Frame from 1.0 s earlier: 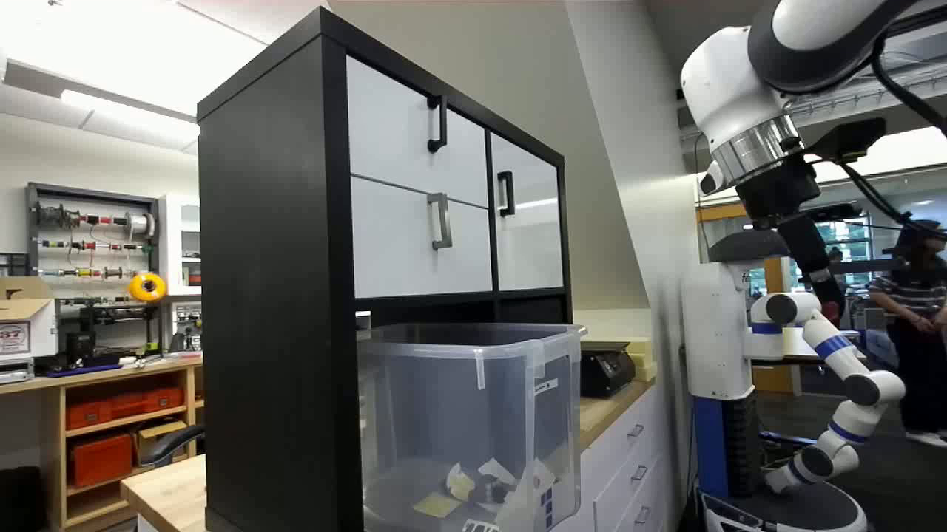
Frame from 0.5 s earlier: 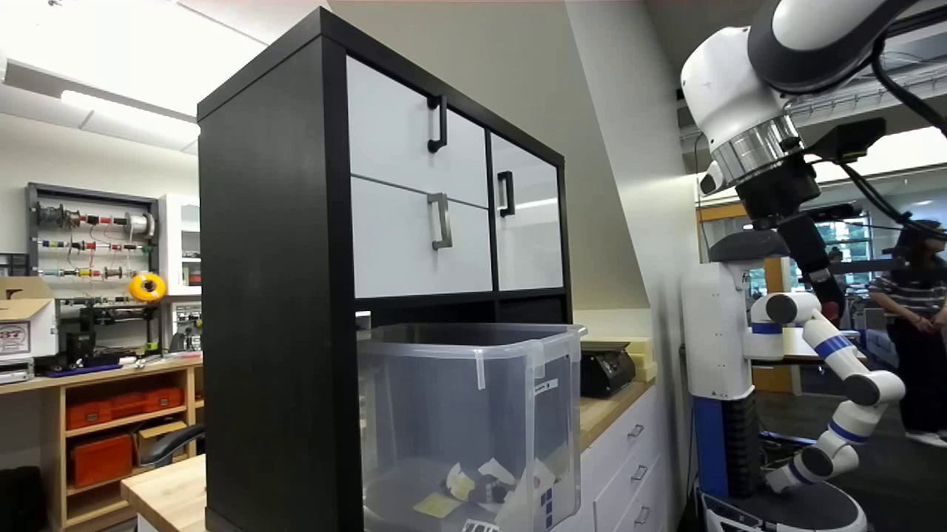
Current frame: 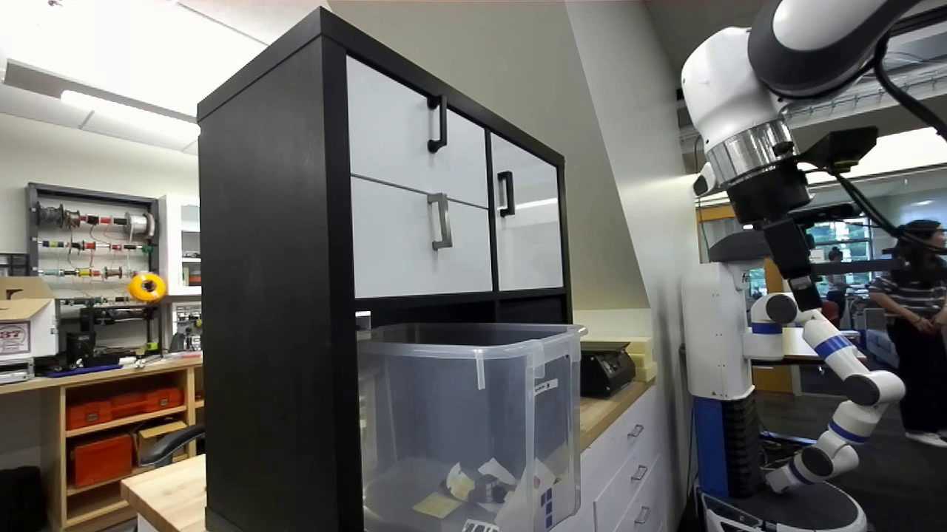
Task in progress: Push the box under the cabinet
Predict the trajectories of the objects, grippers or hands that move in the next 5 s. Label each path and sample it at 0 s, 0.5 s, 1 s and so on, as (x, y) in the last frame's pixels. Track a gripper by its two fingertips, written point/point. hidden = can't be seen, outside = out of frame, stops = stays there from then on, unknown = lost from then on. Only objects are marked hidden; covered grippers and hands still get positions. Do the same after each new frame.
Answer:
clear plastic storage box: (456, 430) (456, 430) (456, 430) (456, 430) (456, 430) (452, 430) (436, 430) (413, 428) (398, 427) (391, 427) (389, 427)
gripper: (805, 297)/(809, 309) (758, 340)/(749, 349) (705, 375)/(690, 386) (659, 392)/(640, 406) (618, 400)/(595, 413) (574, 397)/(547, 409) (548, 397)/(519, 410) (515, 394)/(485, 406) (489, 391)/(458, 403) (475, 390)/(445, 403) (474, 393)/(444, 407)

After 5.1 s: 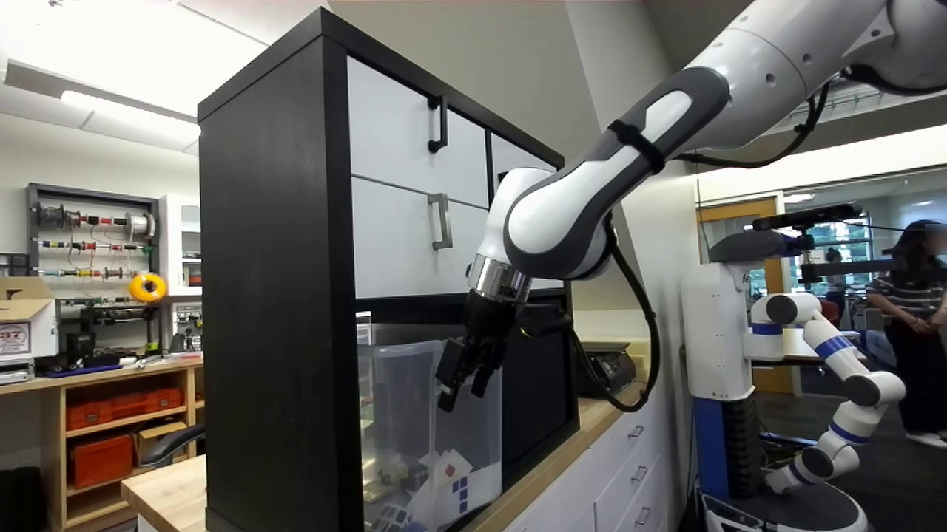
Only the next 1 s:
gripper: (476, 395)/(447, 409) (520, 406)/(497, 424) (610, 409)/(599, 429)

